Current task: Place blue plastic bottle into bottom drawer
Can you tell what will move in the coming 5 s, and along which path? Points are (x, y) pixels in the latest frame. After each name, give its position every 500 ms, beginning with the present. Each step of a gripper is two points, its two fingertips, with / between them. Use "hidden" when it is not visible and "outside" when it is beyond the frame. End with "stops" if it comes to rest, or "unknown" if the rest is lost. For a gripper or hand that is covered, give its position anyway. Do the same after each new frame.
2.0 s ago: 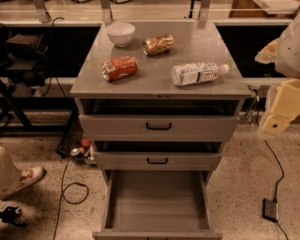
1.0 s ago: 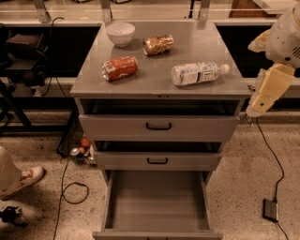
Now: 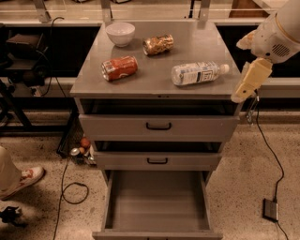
clear plastic bottle with blue label: (199, 74) (199, 74) (199, 74) (199, 74) (199, 74) (199, 74) (199, 74) (200, 76) (206, 75) (213, 73) (220, 71)
robot gripper: (235, 100)/(238, 45) (235, 96)/(232, 43) (234, 90)/(225, 42) (223, 89)/(214, 43) (215, 89)/(206, 44) (209, 90)/(201, 46) (205, 92)/(195, 51) (198, 90)/(192, 63) (200, 88)/(196, 65) (205, 86)/(203, 62) (211, 84)/(210, 60)

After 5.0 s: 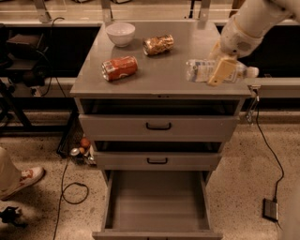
clear plastic bottle with blue label: (220, 71) (223, 83) (226, 94) (215, 116) (204, 139) (195, 157) (190, 169) (183, 184) (173, 199) (165, 208) (162, 206)
robot gripper: (211, 84)/(210, 60) (213, 95)/(212, 71) (214, 106)/(215, 83) (203, 128)/(205, 105) (192, 150)/(195, 127) (183, 168)/(187, 146) (180, 180)/(183, 159) (173, 194)/(177, 174) (163, 208)/(167, 188) (156, 216)/(160, 197) (153, 214)/(157, 197)

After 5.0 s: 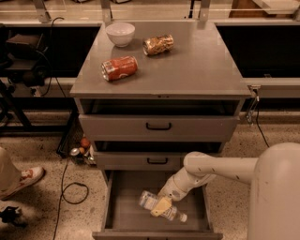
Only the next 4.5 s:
clear plastic bottle with blue label: (162, 206) (159, 207) (160, 205) (160, 199) (155, 196) (152, 197) (150, 200) (149, 200) (145, 200) (141, 200)
robot gripper: (153, 214)/(157, 197) (151, 213)/(156, 197) (152, 210)/(157, 195) (152, 204)/(158, 189) (148, 201)/(155, 187) (146, 202)/(153, 188) (144, 204)/(150, 190) (143, 206)/(151, 190) (144, 210)/(153, 188) (145, 213)/(156, 186)

